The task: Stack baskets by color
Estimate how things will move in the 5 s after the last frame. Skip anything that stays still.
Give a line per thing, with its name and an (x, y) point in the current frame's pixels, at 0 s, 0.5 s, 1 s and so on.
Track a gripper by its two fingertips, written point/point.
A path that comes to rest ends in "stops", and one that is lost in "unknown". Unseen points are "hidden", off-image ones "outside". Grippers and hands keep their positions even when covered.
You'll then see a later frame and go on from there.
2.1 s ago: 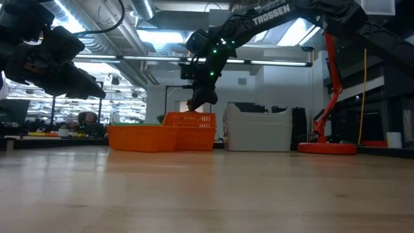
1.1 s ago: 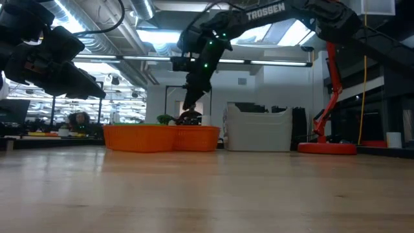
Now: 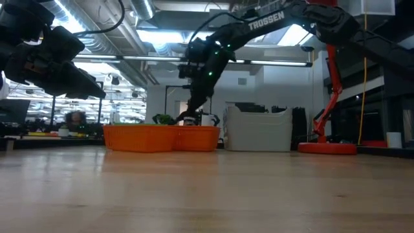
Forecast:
robot's right gripper: (188, 116)/(188, 116) (196, 125)/(196, 125) (201, 131)/(201, 130) (199, 126)/(199, 125) (196, 122)/(195, 123) (192, 134)/(191, 134) (186, 131)/(186, 132) (186, 130)/(187, 131) (170, 119)/(172, 119) (160, 120)/(163, 120) (150, 114)/(155, 115)

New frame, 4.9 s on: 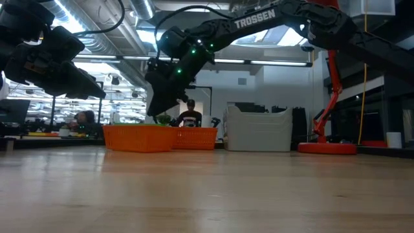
orange plastic basket: (140, 138) (140, 138) (141, 138) (161, 122) (186, 102) (192, 102) (193, 108) (194, 114) (194, 122) (193, 125) (193, 131)
robot's right gripper: (151, 114)/(154, 115) (151, 118)/(160, 120) (154, 135)/(162, 135) (158, 110)/(158, 110) (190, 82)/(190, 82) (200, 93)/(200, 93) (199, 106)/(199, 106) (198, 106)/(198, 106) (200, 108)/(200, 107) (193, 104)/(194, 102) (194, 116)/(195, 113)

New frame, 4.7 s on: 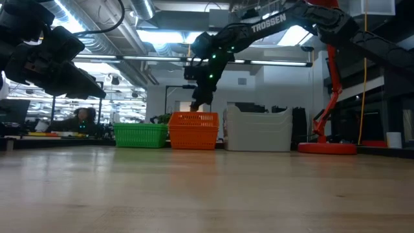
orange plastic basket: (193, 126) (193, 134) stops
robot's left gripper: (104, 95)/(104, 95) (104, 95)/(104, 95) (105, 95)/(104, 95) (104, 95)/(104, 95) (104, 95)/(104, 95) (104, 95)/(104, 95) (104, 95)/(104, 95) (104, 95)/(104, 95) (105, 65)/(105, 65) (105, 62)/(105, 62) (105, 62)/(105, 62)
robot's right gripper: (197, 106)/(198, 103) (195, 119)/(196, 115) (195, 98)/(196, 95) (242, 98)/(242, 100) (283, 104)/(280, 109) (333, 79)/(326, 85) (344, 45)/(335, 51) stops

